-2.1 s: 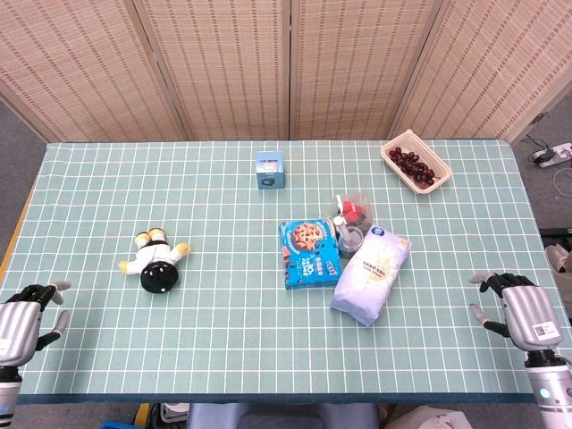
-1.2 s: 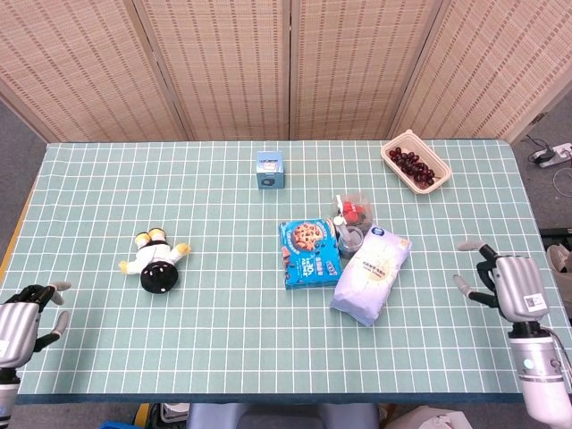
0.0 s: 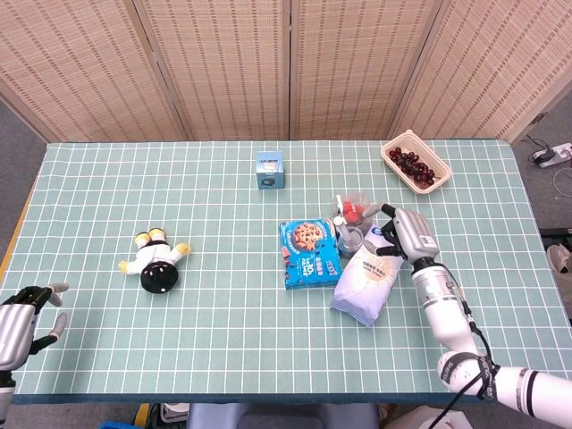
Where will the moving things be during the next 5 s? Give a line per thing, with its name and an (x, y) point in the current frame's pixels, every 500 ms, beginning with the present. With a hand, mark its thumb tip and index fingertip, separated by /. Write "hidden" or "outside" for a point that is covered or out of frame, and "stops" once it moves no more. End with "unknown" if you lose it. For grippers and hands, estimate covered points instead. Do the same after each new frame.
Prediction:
clear test tube with white cap: (344, 232) (344, 232) (344, 231) (345, 229) (349, 229) (346, 234) (344, 250) (346, 253) (349, 253) (351, 253) (356, 250)
right robot hand: (364, 241)/(363, 214) (347, 239)/(348, 214) (342, 234)/(342, 216) (342, 232)/(345, 218) (344, 232)/(351, 218) (344, 239)/(345, 226) (345, 257)/(341, 244) (342, 261)/(337, 246) (345, 262)/(339, 248) (349, 261)/(344, 246) (353, 259)/(349, 244)

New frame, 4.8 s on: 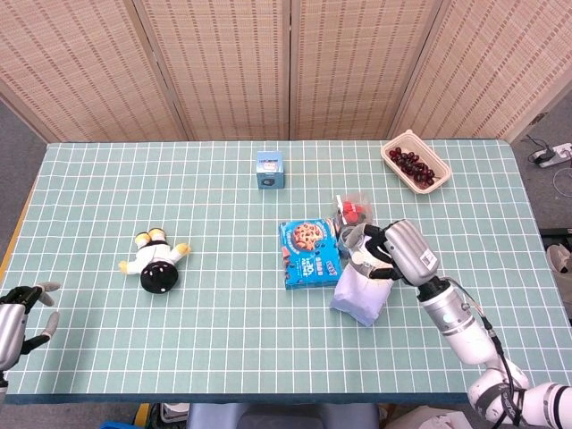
clear test tube with white cap: (356, 249) (357, 251) (364, 249) (363, 250) (363, 253) (367, 244) (374, 224) (367, 226) (366, 227) (356, 229) (351, 231)
right robot hand: (350, 260)/(346, 244) (357, 256)/(353, 244) (361, 255)/(358, 244) (359, 256)/(356, 245) (360, 259)/(356, 247) (365, 250)/(362, 238) (373, 229)/(372, 216) (364, 232)/(363, 219) (362, 232)/(360, 220) (352, 235)/(351, 220) (346, 237)/(346, 220)

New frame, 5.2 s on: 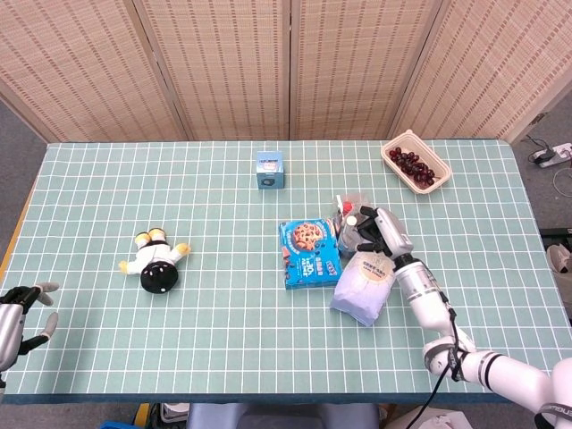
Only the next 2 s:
right robot hand: (344, 237)/(344, 220) (340, 242)/(339, 217) (348, 248)/(347, 208) (400, 274)/(399, 206) (465, 305)/(466, 259)

